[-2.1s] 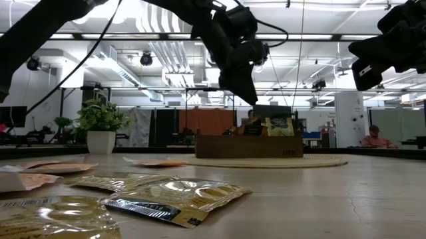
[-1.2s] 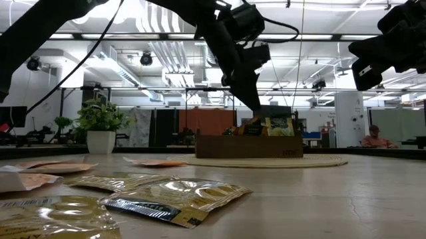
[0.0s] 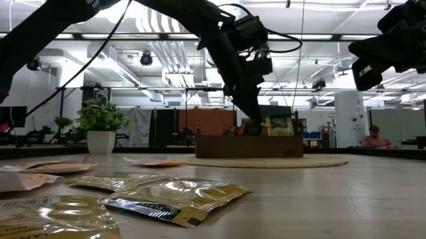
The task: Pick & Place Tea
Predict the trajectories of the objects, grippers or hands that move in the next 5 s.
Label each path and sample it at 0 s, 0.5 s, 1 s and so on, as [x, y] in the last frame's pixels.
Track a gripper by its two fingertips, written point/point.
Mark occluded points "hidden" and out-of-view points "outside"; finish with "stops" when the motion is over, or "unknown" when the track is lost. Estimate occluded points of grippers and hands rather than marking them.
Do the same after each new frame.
orange tea packet: [250, 128] [250, 129] [248, 130] [250, 124] [252, 115] [252, 115] [252, 109] [256, 100] [247, 108] [244, 115] [245, 124]
robot's left gripper: [253, 118]/[256, 119] [254, 119]/[257, 120] [252, 124]/[254, 125] [252, 124]/[252, 124] [260, 105]/[260, 105] [258, 107]/[258, 107] [252, 95]/[252, 95] [256, 89]/[256, 89] [247, 96]/[247, 96] [243, 104]/[243, 104] [247, 111]/[247, 111]

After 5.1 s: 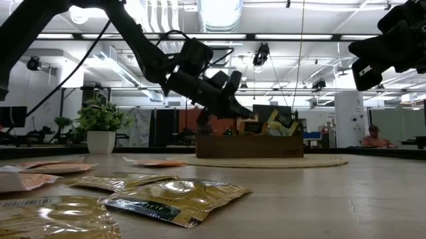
orange tea packet: [246, 126] [244, 131] [243, 135] hidden hidden hidden hidden hidden hidden hidden hidden
robot's left gripper: [247, 113]/[247, 113] [246, 116]/[247, 116] [244, 118]/[248, 114] [253, 97]/[257, 94] [265, 100]/[269, 98] [271, 105]/[275, 104] [271, 109]/[274, 108] [272, 110]/[276, 109] [275, 110]/[276, 110] [276, 108]/[276, 108] [278, 105]/[278, 105]

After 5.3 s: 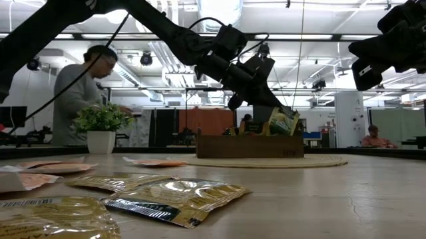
robot's left gripper: [278, 102]/[278, 102] [270, 95]/[270, 95] [266, 96]/[266, 96] [264, 97]/[264, 97] [266, 100]/[266, 100] [267, 104]/[267, 104] [269, 106]/[269, 106] [268, 109]/[268, 109] [266, 112]/[270, 108] [273, 106]/[278, 102] [274, 108]/[278, 105]

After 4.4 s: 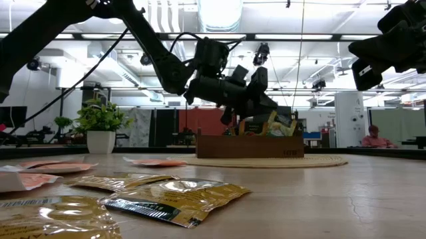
green tea packet: [280, 129] [280, 128] [280, 128] [280, 127] [279, 123] [273, 107] [273, 107] [277, 118] [285, 122] [286, 125] [286, 128]
robot's left gripper: [270, 107]/[275, 103] [274, 108]/[278, 105] [274, 109]/[278, 106] [278, 105]/[279, 105] [276, 100]/[276, 100] [259, 91]/[259, 91] [261, 92]/[261, 92] [261, 102]/[261, 102] [271, 102]/[271, 102] [271, 108]/[272, 107] [272, 106]/[275, 102]

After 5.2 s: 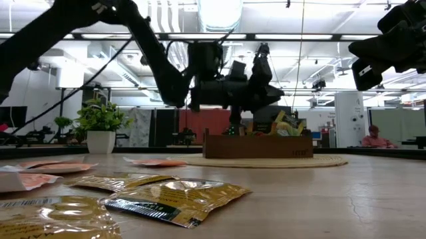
green tea packet: [286, 129] [286, 129] [286, 129] [286, 129] [286, 129] [286, 129] [286, 129] [286, 132] [286, 128] [284, 114] [285, 115]
robot's left gripper: [278, 95]/[281, 92] [270, 112]/[274, 110] [265, 121]/[268, 119] [269, 112]/[272, 110] [272, 112]/[278, 109] [273, 110]/[281, 107] [277, 112]/[285, 108] [277, 115]/[283, 112] [282, 114]/[282, 114] [276, 100]/[276, 100] [274, 92]/[274, 92]

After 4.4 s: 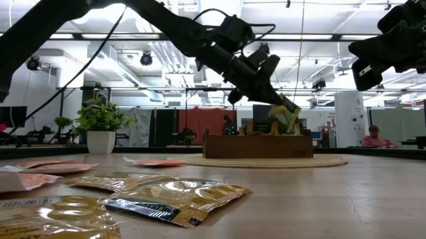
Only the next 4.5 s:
green tea packet: [284, 114] [285, 115] [286, 117] [287, 119] [290, 122] [291, 127] [292, 131] stops
robot's left gripper: [279, 101]/[279, 101] [276, 88]/[276, 88] [280, 99]/[280, 99] [276, 108]/[276, 108] [279, 112]/[279, 112] [278, 118]/[280, 116] [276, 104]/[280, 99] [252, 104]/[257, 101] [255, 102]/[261, 98] [259, 114]/[267, 110]

